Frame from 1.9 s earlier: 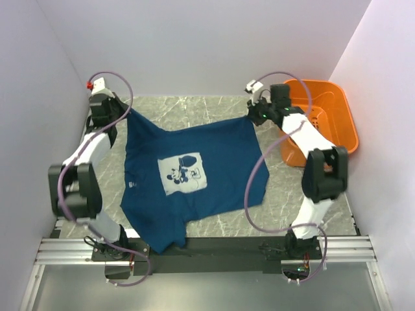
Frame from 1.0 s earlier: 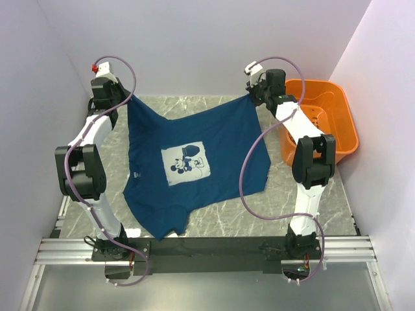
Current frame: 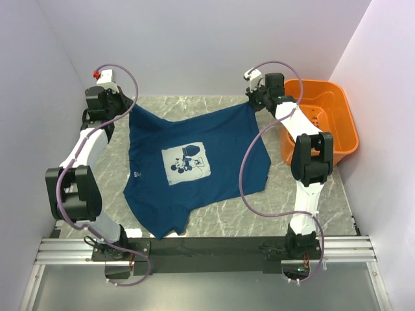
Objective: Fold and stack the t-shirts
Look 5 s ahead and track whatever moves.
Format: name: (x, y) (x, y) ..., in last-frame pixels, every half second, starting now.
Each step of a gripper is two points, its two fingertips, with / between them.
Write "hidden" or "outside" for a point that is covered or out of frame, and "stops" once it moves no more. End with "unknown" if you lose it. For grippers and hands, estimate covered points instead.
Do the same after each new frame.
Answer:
blue Mickey Mouse t-shirt: (191, 165) (191, 165) (192, 166) (193, 167) (193, 169) (193, 172) stops
robot's left gripper: (131, 100)/(131, 100) (131, 106)/(131, 106) (129, 110)/(129, 110) (131, 118)/(131, 118) (134, 125)/(134, 125) (138, 133)/(138, 133) (138, 137)/(138, 137) (139, 142)/(139, 142) (141, 146)/(141, 146) (142, 149)/(142, 149) (143, 151)/(143, 151)
robot's right gripper: (250, 104)/(250, 104) (250, 105)/(250, 105) (252, 105)/(252, 105) (253, 105)/(253, 105) (254, 107)/(254, 107) (254, 114)/(254, 114) (257, 119)/(257, 119) (258, 123)/(258, 123) (259, 125)/(259, 125) (259, 132)/(260, 131) (255, 128)/(261, 124)

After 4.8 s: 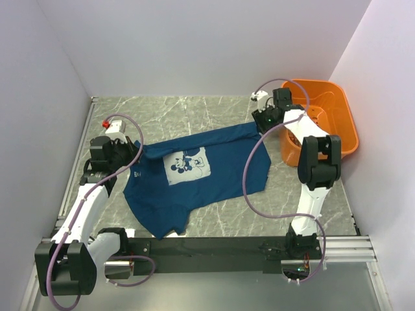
robot's left gripper: (142, 150)/(142, 150) (143, 157)/(145, 157) (136, 158)/(149, 153) (147, 152)/(157, 148) (146, 154)/(154, 152) (150, 156)/(153, 155) (154, 153)/(154, 153) (162, 164)/(162, 164) (169, 169)/(169, 169) (170, 173)/(177, 172) (137, 149)/(146, 142)
robot's right gripper: (258, 131)/(264, 126) (253, 132)/(259, 127) (249, 131)/(255, 127) (242, 139)/(247, 136) (242, 141)/(247, 137) (242, 141)/(247, 138) (243, 142)/(248, 138) (245, 145)/(250, 142) (245, 147)/(250, 143) (245, 148)/(250, 145) (245, 144)/(250, 141)

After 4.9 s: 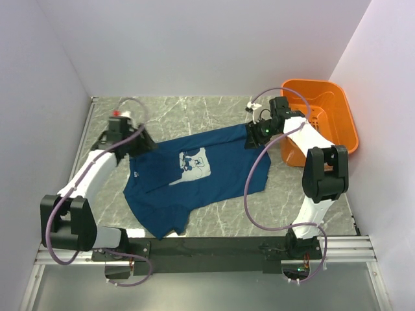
robot's left gripper: (146, 151)/(157, 146) (130, 153)/(137, 146) (128, 152)/(134, 145) (132, 147)/(136, 142) (135, 145)/(135, 145) (129, 148)/(129, 148) (126, 146)/(126, 146) (114, 148)/(119, 142) (126, 165)/(130, 160) (131, 164)/(135, 160) (127, 162)/(127, 162)
robot's right gripper: (245, 147)/(250, 144) (246, 135)/(248, 135) (252, 134)/(254, 133) (253, 135)/(255, 135) stops

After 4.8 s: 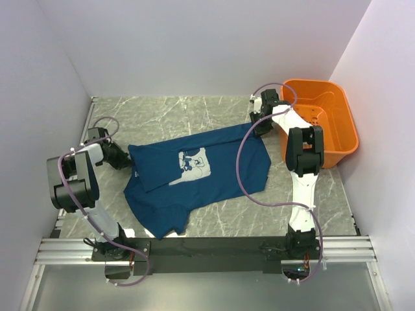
robot's left gripper: (133, 163)/(133, 163) (114, 158)/(118, 154) (117, 158)/(123, 153) (123, 145)/(127, 141) (126, 145)/(129, 140) (129, 143)/(129, 143) (126, 146)/(126, 146) (121, 150)/(126, 145) (105, 136)/(117, 124) (128, 173)/(137, 161) (111, 161)/(122, 147)
robot's right gripper: (254, 137)/(257, 136) (254, 137)/(256, 136) (253, 137)/(256, 136) (250, 133)/(253, 132) (250, 134)/(253, 133) (250, 138)/(253, 137) (253, 136)/(256, 135) (252, 136)/(258, 134) (252, 140)/(255, 134) (247, 205)/(244, 197) (198, 217)/(194, 208)

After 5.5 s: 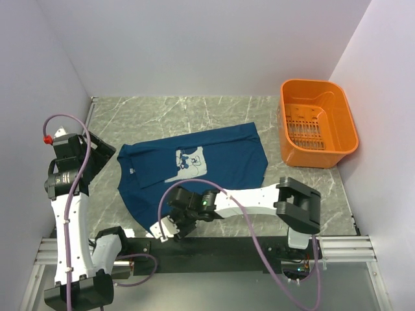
blue Mickey Mouse t-shirt: (187, 173) (188, 172) (192, 169) (195, 166) stops
robot's left gripper: (99, 165)/(113, 148) (101, 165)/(115, 149) (119, 161)/(132, 148) (132, 163)/(145, 154) (145, 167)/(160, 162) (150, 182)/(166, 182) (157, 183)/(170, 187) (155, 185)/(165, 188) (154, 185)/(162, 188) (153, 185)/(163, 188) (158, 184)/(162, 185)
robot's right gripper: (179, 230)/(172, 220) (174, 220)/(174, 220) (174, 186)/(174, 186) (180, 173)/(180, 173) (188, 163)/(190, 162) (209, 152)/(211, 150) (213, 159)/(214, 157) (217, 157)/(219, 155) (220, 155)/(222, 153) (224, 153)/(226, 151) (225, 153)/(227, 151)

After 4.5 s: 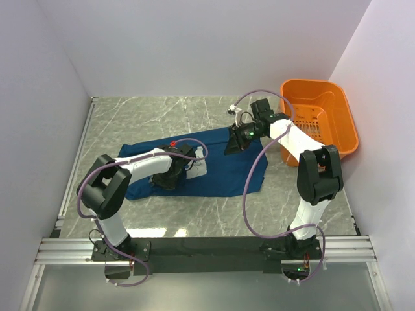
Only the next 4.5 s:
robot's left gripper: (153, 185)/(163, 188) (158, 183)/(162, 184) (159, 180)/(166, 182) (155, 184)/(164, 187) (151, 192)/(158, 191) (154, 190)/(159, 188) (156, 188)/(156, 188) (157, 181)/(157, 181) (151, 179)/(151, 179) (150, 179)/(150, 179)
robot's right gripper: (224, 153)/(226, 151) (225, 153)/(227, 151) (226, 153)/(228, 151) (226, 155)/(229, 153) (227, 154)/(229, 153) (228, 155)/(230, 154) (229, 157)/(231, 155) (265, 171)/(267, 167) (264, 188)/(268, 184) (256, 183)/(259, 181)

